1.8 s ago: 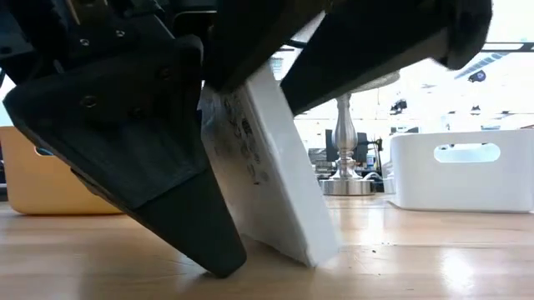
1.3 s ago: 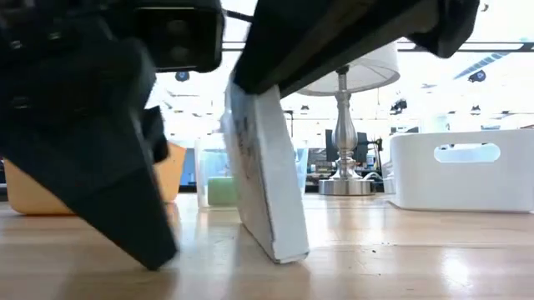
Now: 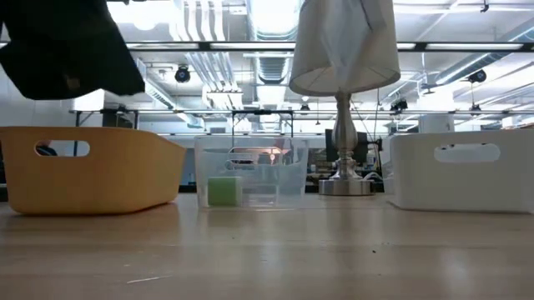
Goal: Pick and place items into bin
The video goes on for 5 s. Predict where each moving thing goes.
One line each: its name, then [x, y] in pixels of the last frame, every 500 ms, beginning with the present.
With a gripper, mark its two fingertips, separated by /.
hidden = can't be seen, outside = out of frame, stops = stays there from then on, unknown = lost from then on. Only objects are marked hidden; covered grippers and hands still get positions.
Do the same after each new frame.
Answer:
flat white box: [352, 25] [464, 119] [442, 152] hidden hidden hidden hidden hidden hidden hidden hidden
clear plastic bin: [251, 172] [251, 172] [251, 172] [251, 172] [251, 172] [251, 172] [251, 172] [258, 172] [275, 172] stops
small green and white box: [224, 192] [224, 192] [224, 192] [224, 192] [224, 192] [224, 192] [224, 192] [230, 192] [244, 193] stops
robot's left gripper: [135, 63]/[135, 63] [133, 59]/[133, 59] [150, 75]/[150, 75] outside outside [209, 42]/[209, 42] [167, 53]/[167, 53] [167, 50]/[167, 50] [166, 49]/[166, 49] [161, 33]/[161, 33] [158, 27]/[158, 27]
robot's right gripper: outside [453, 84]/[453, 84] [432, 116]/[433, 116] [435, 108]/[440, 109] [427, 82]/[439, 82] [364, 75]/[364, 75] [290, 130]/[290, 130] [310, 153]/[310, 153] [339, 122]/[340, 122] [405, 103]/[405, 103] [425, 154]/[425, 154]

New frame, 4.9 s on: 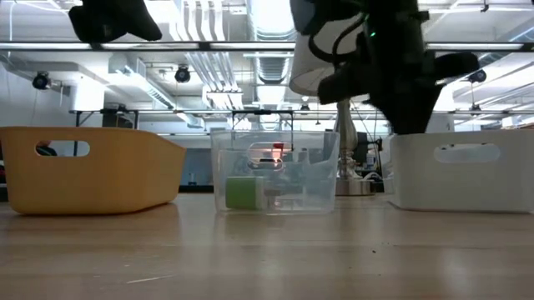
white plastic bin: [463, 171] [436, 172] [426, 172] [426, 172] [426, 172] [430, 172] [436, 172] stops
robot's left gripper: [158, 27]/[158, 27] [159, 28]/[159, 28] [168, 29]/[168, 29] [165, 33]/[165, 33] [165, 31]/[165, 31] [166, 33]/[166, 33] [164, 37]/[164, 37] outside outside outside [113, 7]/[113, 7]
robot's right gripper: [420, 149]/[420, 149] [444, 126]/[444, 126] [450, 114]/[450, 114] [335, 129]/[335, 129] [327, 153]/[327, 153] [329, 170]/[329, 170] [331, 153]/[331, 153] [310, 20]/[310, 20] [331, 36]/[331, 36] [403, 57]/[403, 57] [403, 61]/[403, 61]

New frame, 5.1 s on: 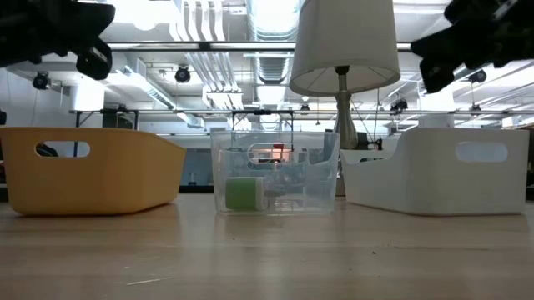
robot's left gripper: [113, 10]/[113, 10] [106, 10]/[106, 10] [103, 4]/[103, 4] [120, 22]/[120, 22] [125, 31]/[125, 31] [127, 35]/[127, 35] stops
robot's right gripper: [407, 51]/[407, 51] [420, 93]/[420, 93] [441, 46]/[441, 46] [433, 47]/[433, 47] [430, 51]/[430, 51] [458, 36]/[458, 36] [443, 48]/[443, 48] stops

